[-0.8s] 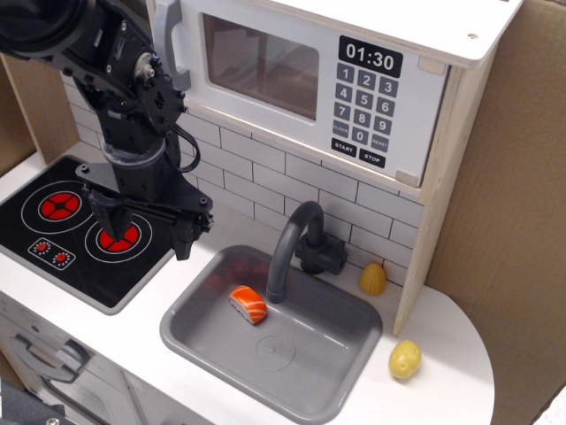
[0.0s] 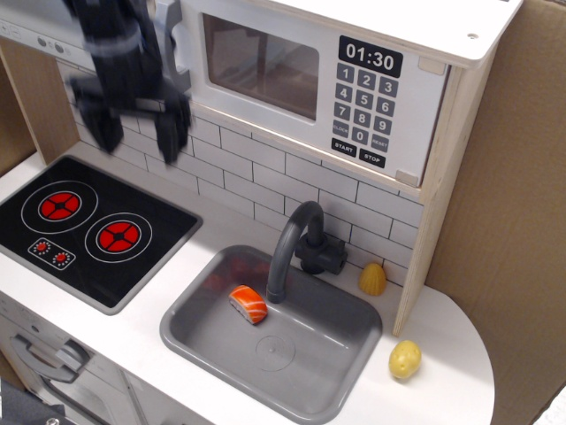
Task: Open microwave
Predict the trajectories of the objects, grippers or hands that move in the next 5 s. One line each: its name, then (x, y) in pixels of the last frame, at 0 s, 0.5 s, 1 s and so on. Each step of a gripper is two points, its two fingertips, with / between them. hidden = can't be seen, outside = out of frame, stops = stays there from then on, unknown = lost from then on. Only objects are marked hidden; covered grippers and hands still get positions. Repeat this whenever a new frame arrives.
white microwave door: (294, 78) (294, 78) (294, 78) (294, 78) (294, 78) (283, 89) (272, 99) (272, 99) (272, 99) (265, 112) (257, 125)
black robot gripper: (109, 151)/(171, 163) (112, 109)/(172, 119) (115, 67)/(173, 76) (129, 51)/(172, 58) (150, 53)/(171, 58) (126, 76)/(149, 83) (99, 79)/(145, 84) outside outside outside (129, 94)/(187, 98)

